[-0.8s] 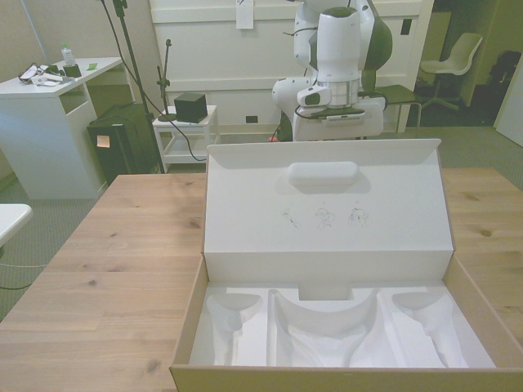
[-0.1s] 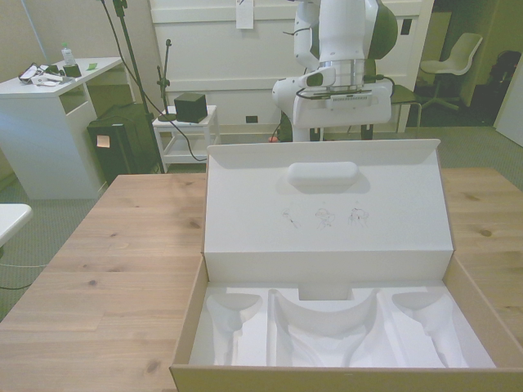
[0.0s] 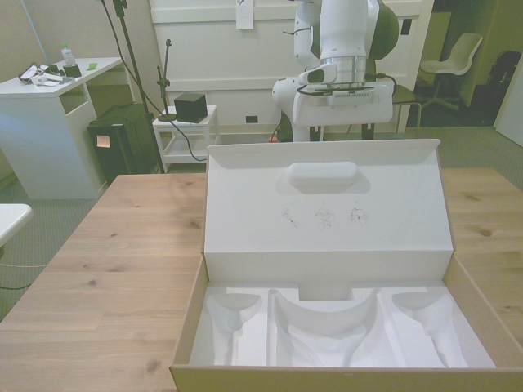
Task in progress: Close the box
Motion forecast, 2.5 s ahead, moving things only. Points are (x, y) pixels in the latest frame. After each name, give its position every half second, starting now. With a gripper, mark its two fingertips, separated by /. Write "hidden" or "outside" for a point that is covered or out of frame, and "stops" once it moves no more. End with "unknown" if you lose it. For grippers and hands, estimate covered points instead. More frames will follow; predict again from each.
cardboard box with hinged lid: (338, 278) (338, 277) (339, 272) (342, 274) (345, 298) (346, 327)
gripper: (322, 169)/(358, 167) (319, 169)/(360, 167) (283, 180)/(330, 178) (244, 164)/(300, 164) (227, 174)/(287, 175) (268, 169)/(319, 166)

